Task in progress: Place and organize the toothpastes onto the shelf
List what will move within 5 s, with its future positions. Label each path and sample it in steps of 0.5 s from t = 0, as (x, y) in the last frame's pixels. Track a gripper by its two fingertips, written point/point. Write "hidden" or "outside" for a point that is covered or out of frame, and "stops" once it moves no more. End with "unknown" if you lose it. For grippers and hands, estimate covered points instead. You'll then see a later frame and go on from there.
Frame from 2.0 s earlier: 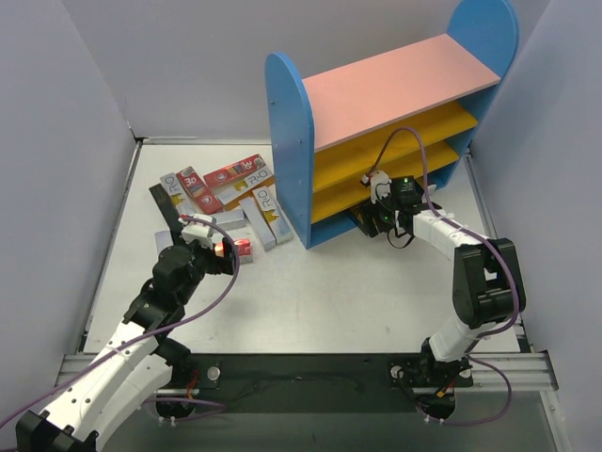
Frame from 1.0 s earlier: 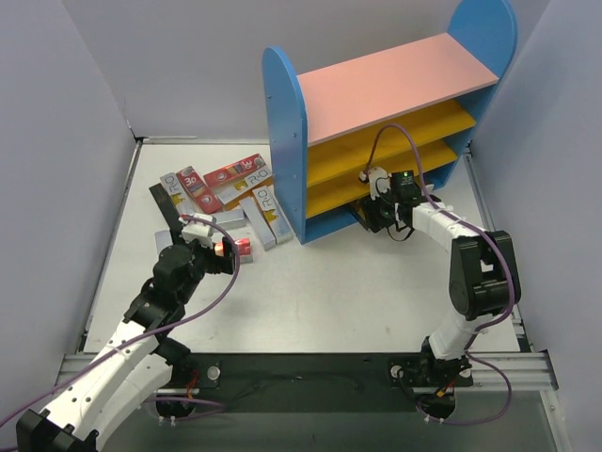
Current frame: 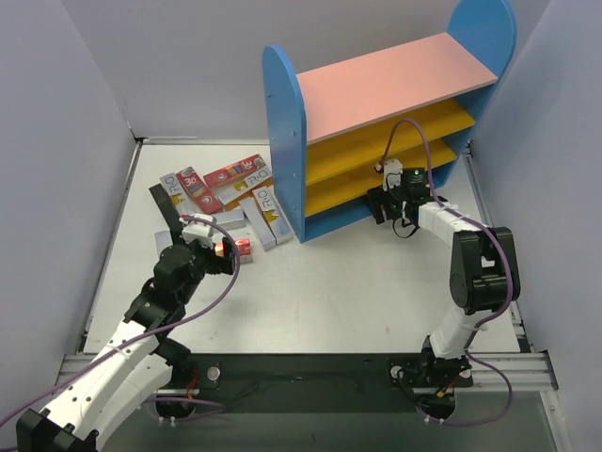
robot's left gripper: (203, 237)/(236, 245) (203, 237)/(236, 245) (201, 236)/(234, 243) (200, 235)/(233, 242) (200, 235)/(233, 242) (200, 235)/(233, 242) (199, 228)/(233, 232) (168, 195)/(200, 184) (140, 197)/(165, 182) (150, 199)/(164, 189) (152, 205)/(167, 195)
robot's right gripper: (375, 213)/(391, 206) (385, 209)/(406, 208) (393, 219)/(410, 231) (386, 218)/(400, 232) (382, 214)/(395, 229) (380, 209)/(394, 224) (387, 214)/(412, 231) (384, 238)/(413, 246) (378, 249)/(408, 253) (379, 253)/(409, 257) (379, 254)/(409, 259)

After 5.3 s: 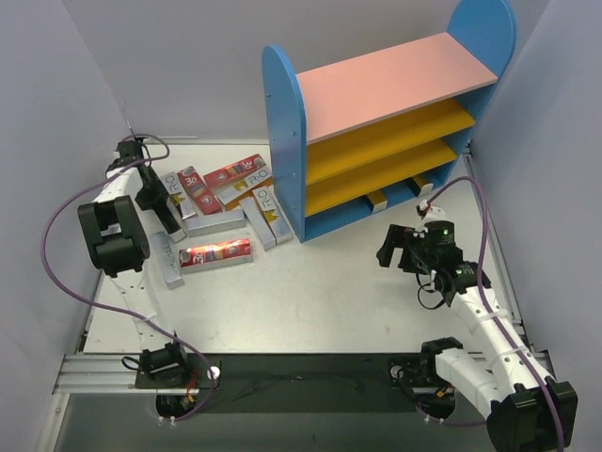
black and gold toothpaste box: (167, 215) (168, 202) (226, 232) (244, 243) (244, 242) (244, 246) (250, 252) (281, 266) (340, 269) (353, 244) (334, 226)
robot's left gripper: (153, 208)/(165, 201) (148, 190)/(161, 181) (224, 227)/(238, 220) (236, 237)/(250, 229) (236, 237)/(250, 229) (237, 238)/(251, 229) (234, 241)/(252, 228) (203, 224)/(234, 209) (185, 243)/(218, 239) (187, 243)/(221, 244) (188, 240)/(221, 241)
robot's right gripper: (378, 255)/(408, 259) (359, 258)/(386, 256) (295, 285)/(319, 262) (249, 294)/(270, 262) (242, 290)/(262, 260) (242, 275)/(256, 258) (250, 269)/(257, 261) (272, 281)/(280, 273) (339, 283)/(348, 280) (359, 245)/(366, 248) (335, 231)/(340, 235)

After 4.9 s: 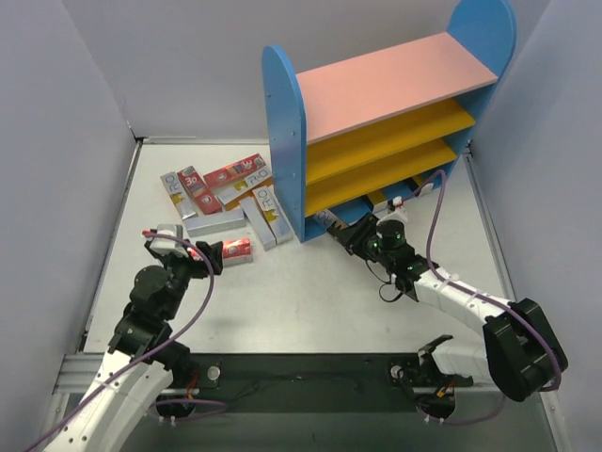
black and gold toothpaste box: (338, 229) (327, 222) (324, 224) (323, 225) (324, 226) stops
robot's left gripper: (188, 240)/(221, 241) (190, 239)/(222, 241) (190, 239)/(223, 240) (191, 239)/(224, 241) (192, 239)/(224, 241) (192, 239)/(224, 241) (192, 239)/(224, 241) (217, 241)/(246, 250) (253, 248)/(279, 259) (296, 248)/(321, 262) (315, 246)/(340, 261)
robot's right gripper: (338, 234)/(344, 238) (323, 222)/(327, 227) (310, 221)/(318, 237) (310, 228)/(323, 247) (312, 232)/(330, 252) (309, 238)/(329, 253) (313, 234)/(323, 250) (321, 236)/(330, 256) (319, 231)/(328, 253) stops

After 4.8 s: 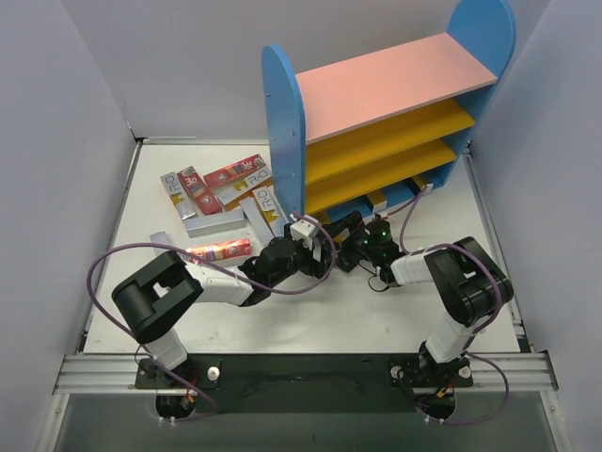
black and gold toothpaste box: (326, 229) (326, 229) (326, 229) (326, 229) (326, 227) (326, 223) (325, 222) (317, 213) stops
robot's left gripper: (313, 244)/(338, 258) (314, 246)/(339, 262) (313, 241)/(337, 255) (316, 238)/(340, 252) (310, 232)/(336, 243) (306, 230)/(333, 241) (253, 217)/(282, 223) (205, 219)/(237, 221) stops
robot's right gripper: (316, 231)/(325, 254) (319, 231)/(328, 254) (319, 232)/(329, 255) (318, 233)/(329, 254) (323, 234)/(335, 256) (336, 239)/(346, 261) (335, 241)/(342, 255) (323, 228)/(328, 238) (319, 228)/(324, 237) (322, 230)/(333, 248) (357, 240)/(381, 252)

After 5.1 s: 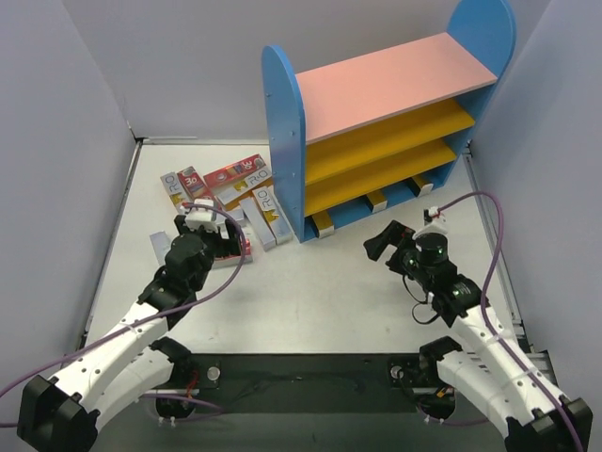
red and silver toothpaste box: (215, 255) (215, 255) (215, 255) (215, 255) (216, 255) (217, 253) (222, 265) (235, 270) (250, 267) (261, 263) (265, 259)
robot's left gripper: (207, 223)/(239, 225) (192, 238)/(224, 227) (179, 265)/(205, 242) (188, 280)/(206, 253) (188, 274)/(201, 247) (193, 274)/(205, 249) (195, 274)/(204, 258) (210, 276)/(219, 262) (234, 266)/(243, 252) (245, 263)/(253, 249) (250, 259)/(257, 246)
robot's right gripper: (365, 244)/(391, 255) (373, 269)/(403, 275) (376, 282)/(405, 283) (371, 282)/(401, 283) (370, 283)/(400, 284) (362, 280)/(390, 278) (350, 287)/(377, 280) (321, 295)/(343, 284) (290, 298)/(311, 284) (277, 290)/(299, 276) (277, 286)/(293, 276)

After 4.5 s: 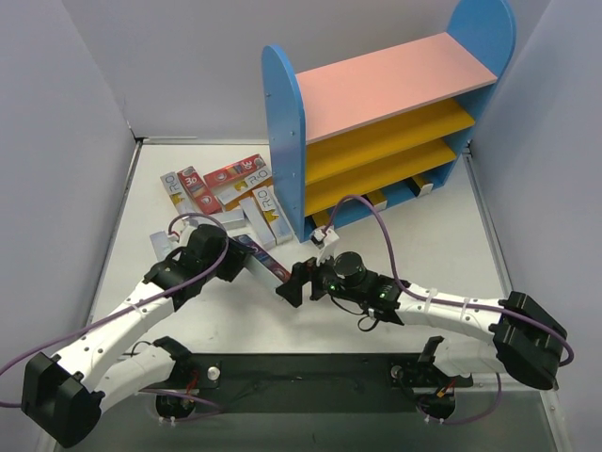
red and silver toothpaste box: (262, 263) (265, 258) (274, 262) (318, 253) (382, 218) (406, 176) (411, 155) stops
robot's left gripper: (245, 262)/(253, 249) (251, 259)/(258, 246) (249, 256)/(261, 231) (212, 241)/(234, 222) (189, 229)/(222, 221) (183, 230)/(217, 225) (187, 232)/(219, 227) (190, 235)/(222, 231) stops
robot's right gripper: (277, 290)/(299, 276) (277, 286)/(292, 277) (288, 287)/(299, 279) (331, 284)/(344, 275) (382, 247)/(399, 243) (403, 201)/(419, 199) (416, 173)/(430, 170) (416, 164)/(442, 158) (424, 166)/(449, 177) (436, 162)/(443, 184) (432, 164)/(434, 182)

